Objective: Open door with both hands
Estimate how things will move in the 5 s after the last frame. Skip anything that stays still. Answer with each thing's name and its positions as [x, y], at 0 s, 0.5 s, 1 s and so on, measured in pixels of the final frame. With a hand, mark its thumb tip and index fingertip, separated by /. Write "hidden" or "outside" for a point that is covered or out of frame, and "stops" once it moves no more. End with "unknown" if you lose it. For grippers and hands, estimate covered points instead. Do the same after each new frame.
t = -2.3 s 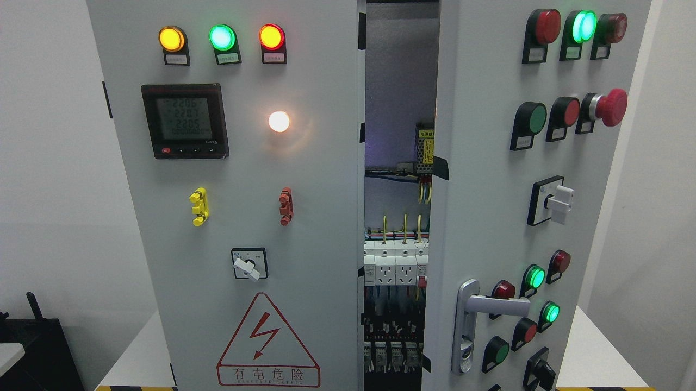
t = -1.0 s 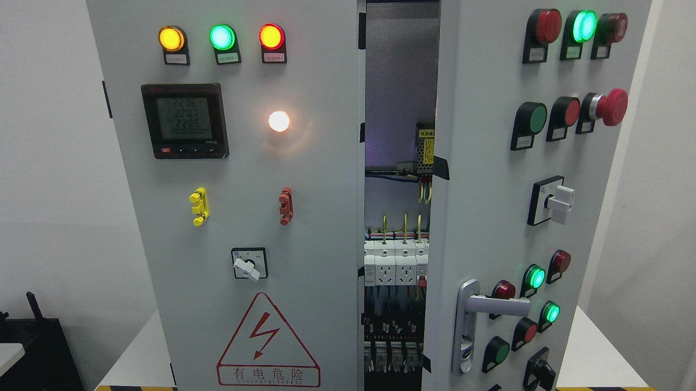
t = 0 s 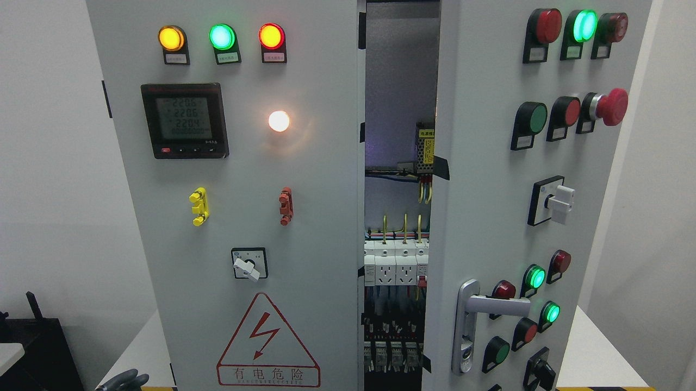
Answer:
grey cabinet door with buttons and handle: [522, 190] [522, 190] [522, 190] [522, 190] [522, 190] [522, 190] [522, 190] [522, 190] [522, 190] [524, 190] [537, 190]
left robot hand: [35, 390]/[136, 371] [28, 321]/[130, 309] [44, 256]/[151, 256] [76, 219]/[183, 230] [109, 198]/[217, 215] [169, 178]/[269, 204] [235, 158]/[326, 193] [304, 157]/[388, 194] [372, 157]/[451, 195] [427, 151]/[501, 192] [455, 141]/[531, 187]

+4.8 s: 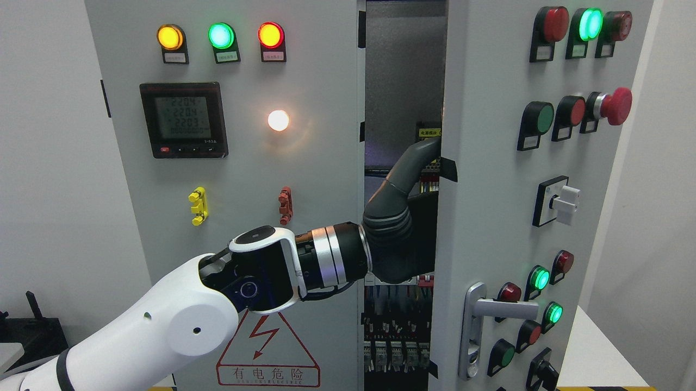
grey cabinet door with buttons and handle: [527, 190] [552, 190] [596, 192] [625, 196] [640, 200] [646, 203] [651, 206] [656, 209] stops
left robot hand: [446, 141]/[520, 187] [470, 140]/[549, 187] [510, 131]/[595, 190] [544, 135]/[633, 199] [583, 139]/[659, 207] [625, 145]/[676, 214] [667, 151]/[692, 221] [692, 174]/[695, 242] [695, 203]/[695, 268] [695, 218]/[695, 281] [662, 206]/[695, 264]

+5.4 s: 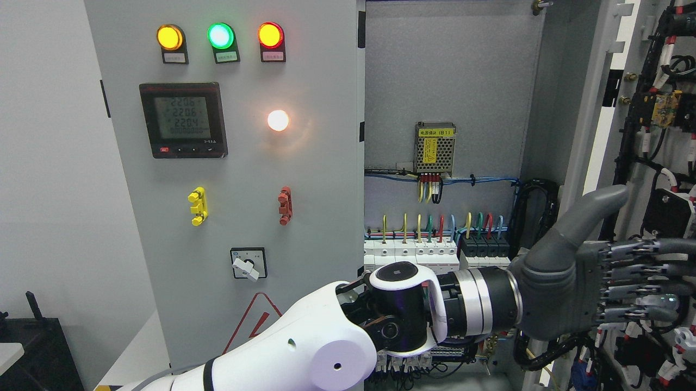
left robot hand: [626, 191]/[695, 244] [536, 203]/[610, 249] [463, 247]/[534, 288] [402, 307]/[469, 344] [374, 351]/[437, 386] outside outside outside outside outside outside

